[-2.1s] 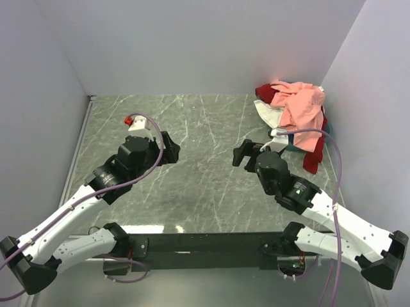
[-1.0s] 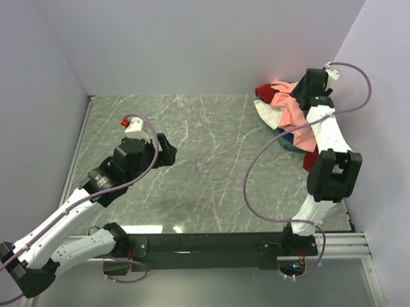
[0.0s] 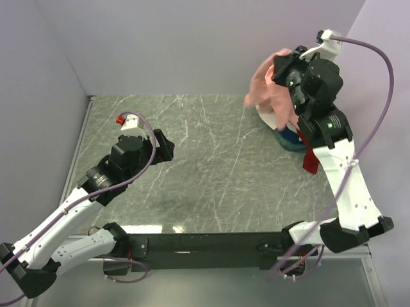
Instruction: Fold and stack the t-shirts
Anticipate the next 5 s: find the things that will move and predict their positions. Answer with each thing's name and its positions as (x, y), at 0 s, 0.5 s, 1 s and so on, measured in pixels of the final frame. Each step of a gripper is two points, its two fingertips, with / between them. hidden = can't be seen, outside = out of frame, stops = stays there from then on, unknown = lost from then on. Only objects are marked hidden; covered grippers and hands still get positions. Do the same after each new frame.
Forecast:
salmon pink t-shirt: (277, 90) (203, 124) (190, 142) (201, 152) (201, 152) (201, 152) (201, 152) (201, 152) (201, 152) (201, 152) (206, 155)
robot's left gripper: (151, 147)/(173, 144) (144, 144)/(166, 138) (145, 150)/(166, 143) (144, 177)/(156, 169) (149, 183)/(159, 176) (156, 184)/(162, 180) (155, 184)/(162, 180) (156, 191)/(163, 186) (159, 189)/(162, 187) (157, 182)/(157, 182) (135, 150)/(135, 150)
robot's right gripper: (277, 56)/(277, 56) (214, 34)/(214, 34) (244, 114)/(253, 117) (211, 155)/(221, 156) (193, 186)/(203, 185) (200, 189)/(210, 188) (201, 190)/(209, 189) (204, 190)/(205, 190) (205, 190)/(205, 190) (211, 184)/(211, 184) (262, 128)/(262, 128)

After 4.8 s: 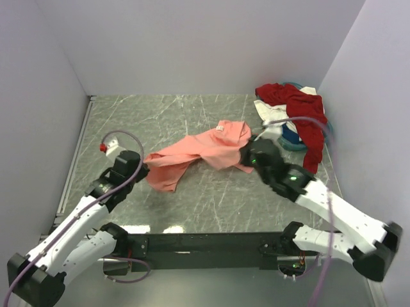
salmon pink t-shirt: (201, 152) (216, 161) (223, 164) (191, 157) (189, 158) (188, 158) (188, 158) (200, 151) (216, 166) (185, 81) (189, 110)
robot's left gripper: (146, 165)/(146, 165) (91, 124)/(91, 124) (100, 122)/(100, 122) (118, 142)/(118, 142) (124, 149)/(124, 149) (124, 149)/(124, 149) (125, 150)/(125, 150) (93, 137)/(93, 137) (100, 111)/(100, 111) (95, 52)/(95, 52) (113, 127)/(114, 126)
robot's right gripper: (240, 149)/(240, 149) (325, 98)/(325, 98) (274, 57)/(274, 57) (230, 106)/(245, 109) (229, 183)/(242, 185) (228, 187)/(238, 190) (234, 180)/(234, 180) (291, 120)/(291, 120) (279, 69)/(279, 69) (258, 25)/(258, 25) (245, 115)/(245, 115)

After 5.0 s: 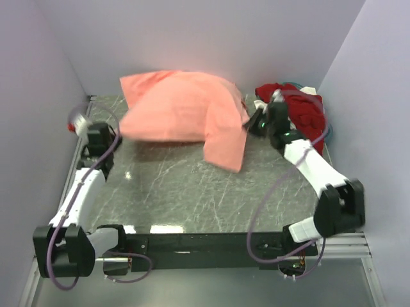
salmon pink t-shirt: (190, 113) (190, 130) (190, 131) (190, 132) (191, 135) (192, 137) (191, 137) (191, 138) (189, 142) (186, 146) (184, 144)
robot's left gripper: (116, 137)/(117, 135) (119, 176)/(125, 165) (112, 167)/(119, 155) (111, 169)/(117, 157) (112, 170)/(117, 159) (113, 172)/(116, 164) (114, 165)/(114, 165) (114, 168)/(114, 168) (107, 168)/(107, 168) (99, 177)/(99, 177) (107, 165)/(107, 165)
robot's right gripper: (244, 125)/(244, 125) (235, 161)/(245, 164) (215, 175)/(227, 176) (223, 181)/(224, 181) (235, 187)/(235, 187) (236, 185)/(247, 187) (233, 193)/(244, 197) (237, 198)/(237, 198) (247, 189)/(247, 189) (250, 191)/(250, 191) (237, 150)/(237, 150)

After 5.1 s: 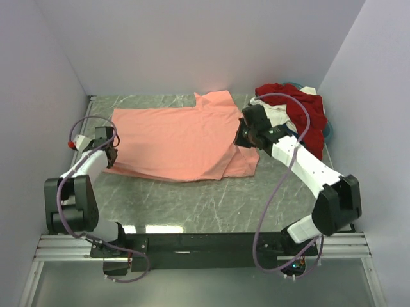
robot's left gripper: (108, 161)/(108, 161) (109, 155)/(109, 155) (108, 155)/(108, 154) (108, 153)/(108, 153) (108, 154)/(114, 142) (120, 162)/(122, 156) (119, 162)/(120, 161) (118, 167)/(118, 167) (112, 176)/(112, 176) (111, 182)/(117, 170) (112, 178)/(113, 175)
robot's right gripper: (235, 141)/(235, 141) (241, 131)/(241, 131) (242, 127)/(242, 127) (245, 123)/(245, 123) (240, 121)/(248, 125) (236, 150)/(242, 152) (239, 160)/(242, 162) (245, 168)/(246, 169) (253, 181)/(255, 183) (249, 160)/(258, 166) (252, 166)/(253, 166)

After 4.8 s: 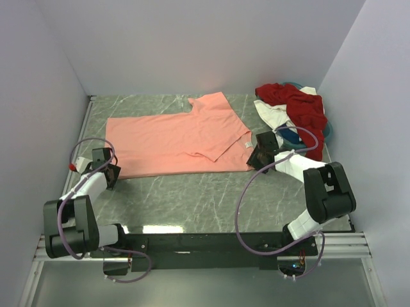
salmon pink t-shirt: (182, 141) (182, 143) (188, 153) (189, 157) stops
robot's left gripper: (111, 183)/(115, 173) (112, 177)/(112, 177) (107, 181)/(107, 180) (107, 180)/(112, 168) (125, 168)/(132, 158) (127, 168)/(134, 158) (128, 166)/(135, 157) (128, 167)/(135, 158) (128, 167)/(136, 158) (127, 151)/(135, 141) (117, 130)/(122, 123)
robot's right gripper: (249, 164)/(256, 168) (254, 167)/(254, 167) (261, 182)/(261, 182) (248, 173)/(256, 177) (219, 174)/(226, 176) (216, 178)/(223, 180) (220, 179)/(220, 179) (214, 164)/(214, 164) (211, 159)/(213, 159) (211, 147)/(218, 147) (230, 120)/(236, 122)

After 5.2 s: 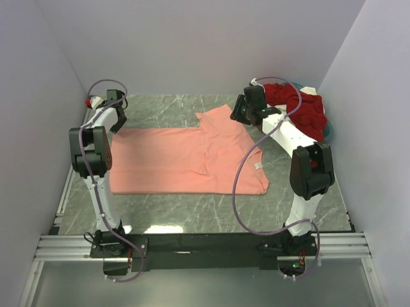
salmon pink t-shirt: (190, 158) (190, 158) (190, 158) (190, 158) (190, 157) (190, 157) (190, 159) (190, 164) stops
robot's left gripper: (115, 131)/(119, 126) (117, 128)/(117, 128) (118, 129)/(118, 129) (119, 129)/(119, 129) (120, 129)/(120, 129) (118, 125)/(118, 125) (116, 136)/(116, 136) (113, 146)/(113, 146) (112, 152)/(112, 152) (112, 158)/(112, 158) (109, 157)/(115, 148)
robot's right gripper: (232, 116)/(238, 118) (234, 117)/(240, 120) (235, 111)/(241, 114) (230, 118)/(234, 119) (236, 119)/(236, 119) (243, 109)/(243, 109) (249, 126)/(249, 126) (252, 143)/(252, 143) (250, 151)/(250, 151) (248, 159)/(249, 160) (237, 144)/(243, 146)

